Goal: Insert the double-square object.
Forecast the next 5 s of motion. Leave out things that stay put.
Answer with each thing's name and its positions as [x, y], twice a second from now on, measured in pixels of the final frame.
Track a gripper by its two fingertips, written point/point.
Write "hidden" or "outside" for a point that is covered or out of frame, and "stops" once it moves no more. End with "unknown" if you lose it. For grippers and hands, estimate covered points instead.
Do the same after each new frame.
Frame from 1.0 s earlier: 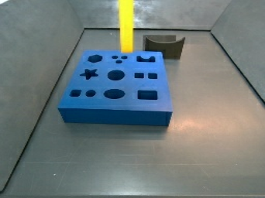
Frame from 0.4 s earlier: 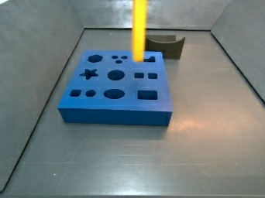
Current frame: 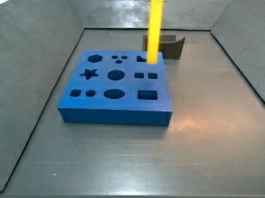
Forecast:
yellow double-square peg: [156, 19] [167, 16] [163, 22] [158, 27] [156, 30] [153, 34] [151, 37] [149, 39] [147, 40] [148, 42] [150, 43]
gripper: [165, 0]/[145, 0] outside [173, 2]/outside [167, 12]/[152, 8] [162, 18]/[152, 12] [155, 22]/[153, 16] [153, 26]/[153, 20] [158, 30]/[157, 23] [147, 29]/[147, 22] [150, 30]/[150, 24] [151, 32]/[150, 25]

